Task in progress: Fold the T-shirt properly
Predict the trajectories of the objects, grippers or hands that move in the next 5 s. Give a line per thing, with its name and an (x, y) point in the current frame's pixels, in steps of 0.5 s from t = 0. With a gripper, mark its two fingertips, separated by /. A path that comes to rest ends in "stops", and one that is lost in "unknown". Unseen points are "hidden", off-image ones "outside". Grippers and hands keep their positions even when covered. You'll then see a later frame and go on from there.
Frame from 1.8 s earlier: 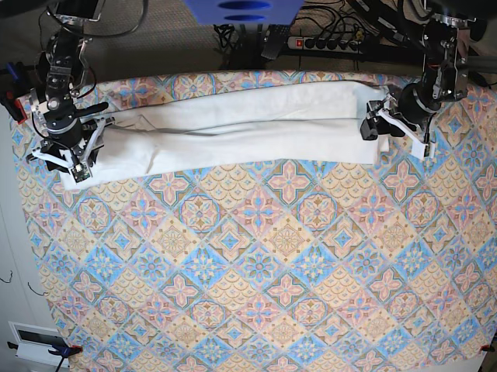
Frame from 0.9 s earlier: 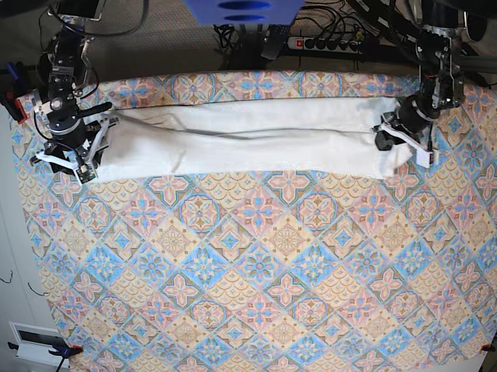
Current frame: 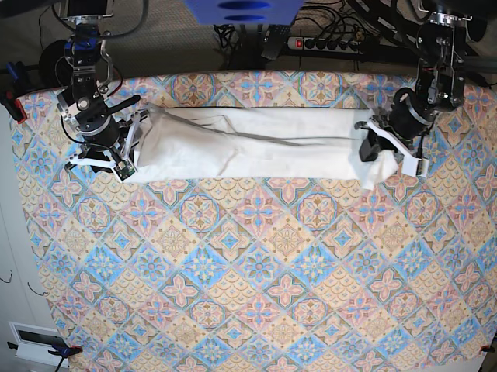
white T-shirt: (260, 146) (244, 145) (239, 144) (242, 142) (242, 141) (242, 141) (244, 140) (226, 141) (204, 148) (220, 151) (243, 150)
robot's left gripper: (364, 157)/(361, 157) (302, 148)/(299, 147) (343, 175)/(320, 171) (382, 164)/(363, 162) (385, 160)/(366, 158) (385, 160)/(366, 158) (386, 160)/(366, 158) (385, 160)/(366, 158) (376, 156)/(364, 155) (374, 144)/(371, 143) (364, 136)/(362, 136)
robot's right gripper: (124, 158)/(114, 164) (118, 159)/(107, 165) (116, 146)/(97, 157) (126, 139)/(107, 147) (136, 141)/(107, 146) (143, 133)/(117, 135) (154, 132)/(135, 135) (144, 133)/(142, 133) (103, 152)/(100, 153) (167, 152)/(164, 153) (231, 149)/(228, 151)

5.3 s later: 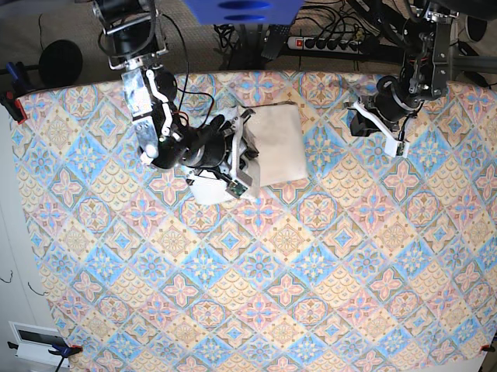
robot's left gripper: (355, 131)/(352, 131) (356, 133)/(353, 133) (351, 131)/(348, 130) (326, 155)/(302, 148) (302, 162)/(281, 160) (292, 163)/(291, 163) (295, 174)/(294, 173) (309, 168)/(307, 168) (357, 176)/(336, 179) (297, 123)/(296, 123) (274, 110)/(273, 110)
robot's right gripper: (247, 144)/(244, 147) (276, 120)/(268, 139) (255, 154)/(245, 173) (239, 166)/(227, 184) (232, 168)/(220, 186) (233, 168)/(221, 186) (233, 168)/(221, 186) (233, 168)/(221, 186) (226, 167)/(214, 183) (205, 197)/(205, 198) (213, 197)/(212, 198)

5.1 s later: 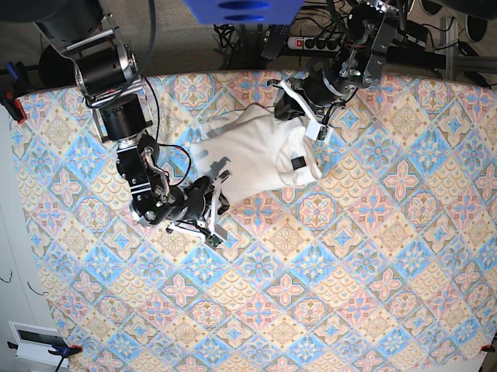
white T-shirt: (252, 153) (257, 154) (254, 158) (250, 163) (252, 164) (254, 164) (248, 166) (242, 168) (233, 169) (228, 171) (228, 172)
robot's left gripper: (277, 112)/(277, 112) (288, 133)/(287, 133) (286, 171)/(285, 171) (287, 192)/(286, 192) (228, 158)/(227, 158) (255, 146)/(254, 146) (295, 162)/(294, 161) (302, 170)/(301, 170) (258, 186)/(257, 186) (322, 176)/(321, 176) (330, 158)/(329, 158)
robot's right gripper: (217, 197)/(216, 198) (203, 169)/(203, 169) (195, 134)/(195, 134) (183, 145)/(182, 146) (149, 174)/(148, 175) (146, 174)/(145, 175) (161, 169)/(160, 170) (187, 165)/(186, 166) (200, 148)/(199, 149) (258, 138)/(258, 139) (263, 134)/(263, 134)

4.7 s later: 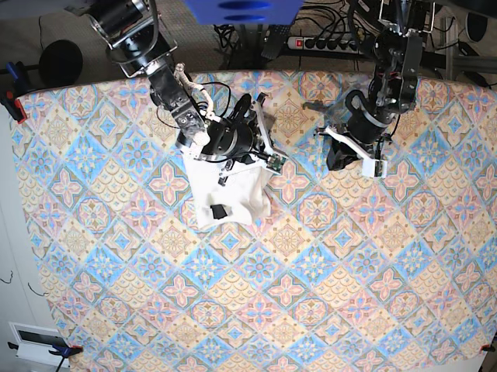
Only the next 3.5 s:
white T-shirt: (228, 172) (228, 172) (197, 187) (166, 202) stops
robot's left gripper: (329, 165)/(328, 165) (329, 159)/(328, 159) (326, 149)/(325, 149) (322, 148)/(321, 147) (320, 128)/(319, 128) (365, 90)/(364, 90) (371, 45)/(370, 45) (365, 17)/(364, 17)
robot's right gripper: (259, 141)/(259, 142) (259, 134)/(259, 135) (209, 165)/(208, 166) (193, 181)/(193, 182) (194, 188)/(194, 188) (128, 113)/(127, 114) (123, 53)/(122, 54) outside

